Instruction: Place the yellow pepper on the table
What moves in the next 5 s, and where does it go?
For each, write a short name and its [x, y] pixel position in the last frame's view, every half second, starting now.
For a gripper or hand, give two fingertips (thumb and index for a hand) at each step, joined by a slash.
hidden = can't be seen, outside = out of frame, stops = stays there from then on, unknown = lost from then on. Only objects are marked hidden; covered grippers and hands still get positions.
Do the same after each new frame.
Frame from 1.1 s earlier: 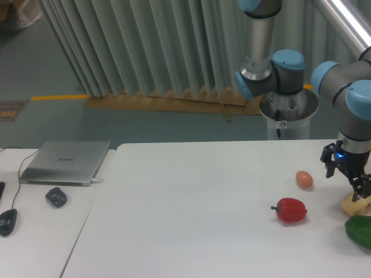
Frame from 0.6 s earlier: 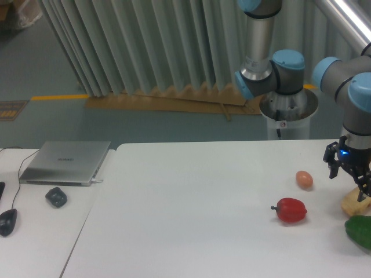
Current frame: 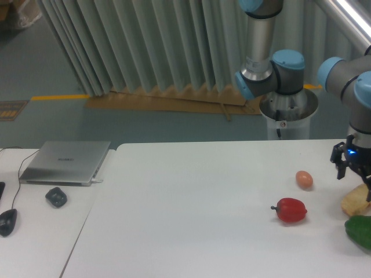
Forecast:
yellow bell pepper: hidden hidden hidden hidden hidden hidden hidden hidden hidden [338, 194] [322, 215]
human hand: outside outside outside outside outside outside outside outside outside [0, 226]/[5, 216] [0, 219]/[10, 209]
gripper: [365, 195]/[338, 176] outside/[356, 173] outside outside outside outside outside outside outside [346, 190]/[338, 183] [331, 213]/[323, 206]

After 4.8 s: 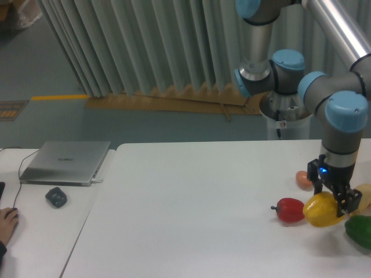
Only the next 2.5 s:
yellow bell pepper: [323, 210] [321, 222] [326, 232] [328, 237] stops
gripper: [333, 203]/[325, 197] [331, 218]/[323, 211] [342, 227]/[324, 212] [349, 223]/[324, 202] [325, 179]/[302, 159] [292, 162]/[274, 141]

